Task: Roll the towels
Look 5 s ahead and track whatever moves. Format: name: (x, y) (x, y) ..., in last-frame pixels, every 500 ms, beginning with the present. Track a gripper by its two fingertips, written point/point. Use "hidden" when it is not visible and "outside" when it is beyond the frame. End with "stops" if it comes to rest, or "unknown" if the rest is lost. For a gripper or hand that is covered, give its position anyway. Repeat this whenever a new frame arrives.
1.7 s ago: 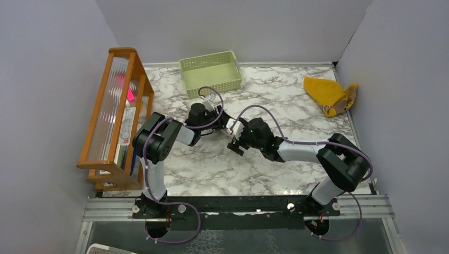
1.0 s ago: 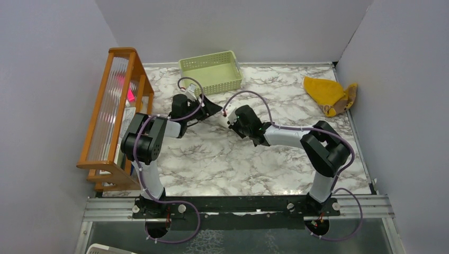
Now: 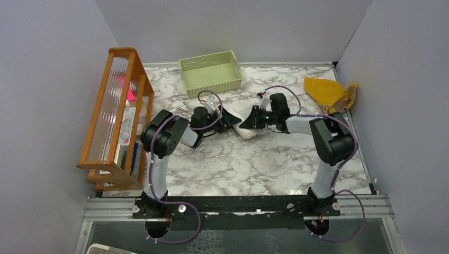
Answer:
white rolled towel: (242, 126) (241, 123) (241, 98) (230, 46) (225, 72) (226, 72) (227, 72) (226, 72) (226, 72) hidden hidden
yellow and brown bear towel: (331, 95) (331, 95) (331, 95) (331, 95) (331, 95) (331, 95) (331, 95) (331, 95) (331, 95) (302, 88) (267, 79)
robot's left gripper: (234, 124)/(240, 119) (238, 119)/(239, 118) (237, 95)/(239, 95) (227, 43)/(228, 43) (223, 74)/(224, 73) (219, 75)/(228, 71) (214, 72)/(225, 69) (212, 40)/(227, 41) (212, 52)/(227, 54) (201, 54)/(216, 54) (187, 44)/(203, 44)
robot's right gripper: (240, 127)/(242, 127) (238, 127)/(241, 127) (257, 114)/(264, 114) (261, 113)/(269, 112) (261, 114)/(269, 113) (261, 115)/(269, 114) (263, 108)/(275, 107) (288, 70)/(305, 76) (304, 87)/(321, 90) (307, 84)/(308, 84) (288, 75)/(288, 75)

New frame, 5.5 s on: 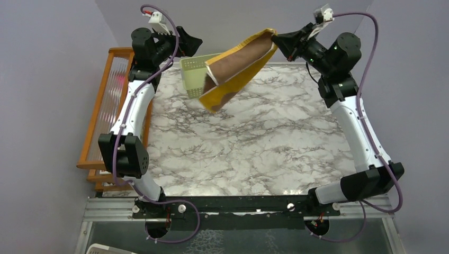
yellow and brown bear towel: (235, 70) (237, 114) (238, 141) (238, 141) (238, 141) (238, 141) (238, 141) (238, 141) (237, 141) (237, 140) (240, 145)
robot's left gripper: (183, 38)/(200, 39) (191, 75)/(206, 73) (195, 125)/(212, 123) (196, 141)/(212, 140) (188, 135)/(204, 136) (190, 137)/(205, 138) (189, 130)/(202, 129) (201, 136)/(213, 140) (200, 145)/(212, 150) stops
robot's right gripper: (274, 37)/(274, 36) (279, 114)/(295, 119) (253, 130)/(269, 126) (250, 139)/(259, 134) (254, 137)/(258, 135) (256, 139)/(259, 137) (255, 116)/(256, 115) (251, 127)/(262, 124) (250, 144)/(262, 138) (253, 143)/(262, 139) (256, 139)/(257, 138)

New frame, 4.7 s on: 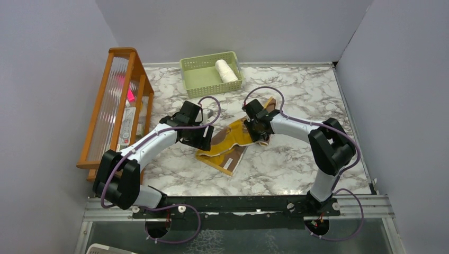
yellow and brown bear towel: (236, 140) (244, 148) (245, 149) (245, 149) (245, 149) (245, 149) (245, 149) (245, 149) (245, 149) (246, 144) (246, 139)
robot's left gripper: (198, 145)/(210, 150) (201, 144)/(213, 148) (203, 145)/(214, 149) (203, 145)/(215, 149) (203, 145)/(215, 149) (202, 145)/(215, 150) (203, 146)/(215, 150) (202, 146)/(215, 151) (203, 146)/(215, 151) (201, 145)/(213, 149) (199, 123)/(213, 127)
robot's right gripper: (254, 139)/(257, 138) (264, 150)/(265, 150) (261, 153)/(275, 151) (261, 152)/(271, 150) (262, 150)/(268, 149) (264, 149)/(267, 148) (263, 149)/(268, 148) (263, 148)/(269, 147) (264, 148)/(267, 147) (263, 137)/(264, 137) (261, 79)/(267, 79)

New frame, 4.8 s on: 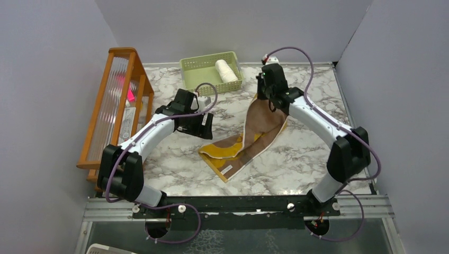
yellow and brown bear towel: (247, 140) (245, 138) (244, 136) (247, 137) (251, 139) (251, 141) (251, 143) (248, 136) (243, 130) stops
robot's left gripper: (199, 134)/(212, 138) (202, 118)/(215, 121) (222, 127)/(232, 127) (224, 128)/(234, 127) (219, 134)/(229, 131) (221, 141)/(229, 136) (212, 141)/(220, 134) (208, 112)/(217, 108) (189, 101)/(199, 101) (192, 127)/(200, 124) (189, 136)/(199, 131)
robot's right gripper: (259, 90)/(260, 90) (259, 91)/(277, 91) (270, 107)/(286, 111) (294, 123)/(309, 135) (290, 103)/(308, 112) (260, 103)/(274, 108) (277, 108)/(291, 116) (279, 109)/(295, 117) (281, 107)/(297, 113) (267, 132)/(281, 137) (267, 127)/(281, 134)

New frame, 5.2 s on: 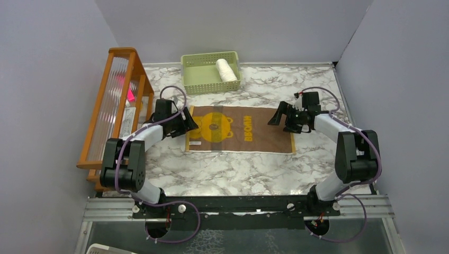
yellow and brown bear towel: (241, 129) (241, 129) (241, 129) (240, 129) (239, 130) (239, 130) (239, 131) (238, 130) (238, 129) (237, 121) (237, 122)
robot's left gripper: (186, 132)/(197, 126) (181, 107)/(189, 105) (186, 107)/(194, 106) (190, 107)/(195, 107) (195, 106)/(195, 106) (189, 108)/(189, 108) (189, 109)/(189, 109) (188, 109)/(189, 109) (187, 109)/(187, 109) (184, 97)/(185, 97) (183, 102)/(184, 102)
robot's right gripper: (269, 123)/(283, 129) (267, 112)/(281, 117) (267, 111)/(280, 115) (267, 111)/(281, 115) (270, 110)/(285, 114) (281, 106)/(294, 109) (286, 104)/(296, 105) (281, 108)/(288, 107) (282, 106)/(283, 106) (284, 97)/(285, 97) (288, 102)/(289, 102)

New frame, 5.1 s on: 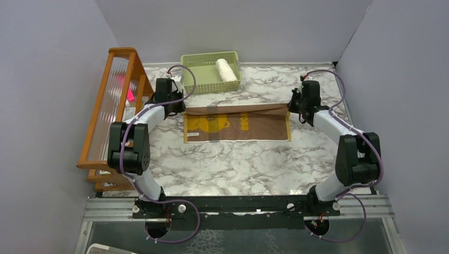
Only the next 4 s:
robot's left gripper: (183, 106)/(184, 106) (185, 119)/(185, 119) (186, 128)/(187, 128) (178, 121)/(187, 120) (194, 122)/(198, 121) (197, 136)/(200, 135) (183, 131)/(186, 129) (177, 123)/(183, 121) (185, 126)/(190, 124)
robot's right gripper: (290, 105)/(290, 105) (290, 118)/(291, 118) (292, 122)/(293, 122) (294, 116)/(309, 121) (272, 126)/(283, 129) (267, 130)/(277, 133) (272, 127)/(284, 132) (271, 116)/(283, 120) (269, 116)/(281, 120)

